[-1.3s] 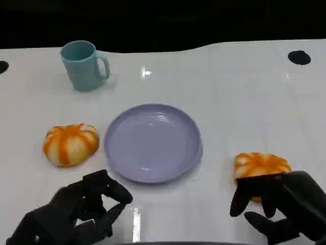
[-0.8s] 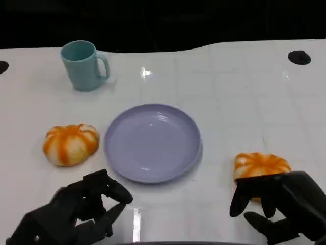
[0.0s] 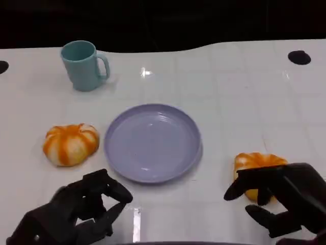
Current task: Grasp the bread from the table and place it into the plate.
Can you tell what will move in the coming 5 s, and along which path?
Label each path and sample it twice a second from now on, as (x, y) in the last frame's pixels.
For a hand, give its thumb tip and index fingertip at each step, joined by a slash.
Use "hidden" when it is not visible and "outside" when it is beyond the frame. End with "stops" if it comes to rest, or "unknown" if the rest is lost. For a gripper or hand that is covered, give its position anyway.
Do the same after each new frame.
orange striped bread bun: (262, 177) (262, 177) (262, 177) (257, 172) (252, 168) (248, 154) (237, 138) (197, 125) (167, 128) (155, 148) (150, 156)
left black robot hand: (124, 203)/(130, 200) (123, 204)/(130, 200) (123, 204)/(130, 200) (124, 203)/(131, 200) (124, 203)/(131, 200) (125, 203)/(132, 200) (125, 204)/(132, 201) (126, 206)/(133, 203) (128, 208)/(135, 205) (128, 209)/(135, 206) (131, 209)/(138, 206)
right black robot hand: (247, 208)/(226, 198) (256, 205)/(228, 160) (261, 211)/(233, 153) (254, 199)/(233, 154) (247, 188)/(232, 154) (241, 174)/(230, 146) (230, 158)/(222, 135) (191, 146)/(182, 122) (164, 148)/(149, 122) (161, 152)/(141, 120) (170, 166)/(147, 127)

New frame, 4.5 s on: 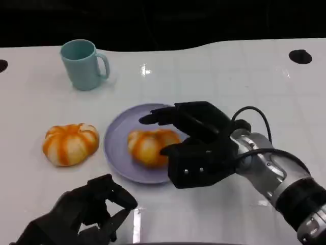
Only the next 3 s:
orange striped bread bun: (155, 148) (150, 156) stops
right black robot hand: (161, 152)/(141, 120) (170, 166)/(147, 127) (199, 176)/(178, 140) (233, 186)/(217, 187) (241, 196)/(226, 199) (248, 206)/(235, 211) (255, 214)/(242, 221)

